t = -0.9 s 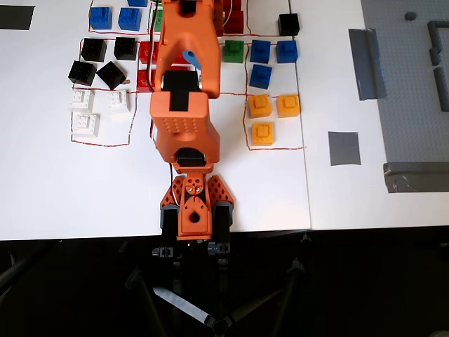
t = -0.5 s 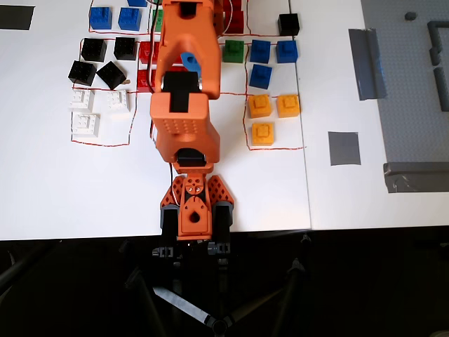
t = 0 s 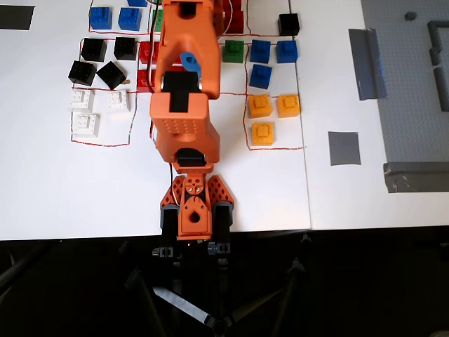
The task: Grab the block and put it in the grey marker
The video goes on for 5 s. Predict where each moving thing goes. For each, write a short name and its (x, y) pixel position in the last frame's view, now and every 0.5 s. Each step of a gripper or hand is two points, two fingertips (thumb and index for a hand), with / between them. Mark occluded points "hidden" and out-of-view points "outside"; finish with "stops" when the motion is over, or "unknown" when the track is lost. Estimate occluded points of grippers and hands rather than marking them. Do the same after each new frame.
orange robot gripper: (188, 48)/(212, 48) (178, 44)/(203, 42) (176, 44)/(202, 41) (174, 44)/(201, 41) (182, 45)/(209, 44) (185, 46)/(212, 45) (186, 47)/(213, 46) (191, 51)/(218, 50) (196, 52)/(218, 51) (196, 44)/(216, 43) (211, 36)/(231, 40)
human hand: outside outside outside (448, 56)/(428, 97) (436, 74)/(405, 102) (425, 75)/(397, 102) (448, 34)/(437, 88) outside outside outside outside

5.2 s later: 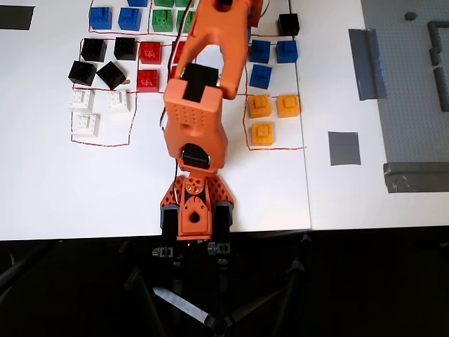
orange robot gripper: (222, 35)/(241, 41) (297, 65)/(311, 80) (348, 104)/(356, 124) (356, 132)/(362, 152) (347, 131)/(353, 150) (345, 128)/(354, 154) (361, 119)/(369, 145) (313, 72)/(330, 91) (248, 42)/(269, 51) (204, 41)/(228, 43) (194, 41)/(217, 42)

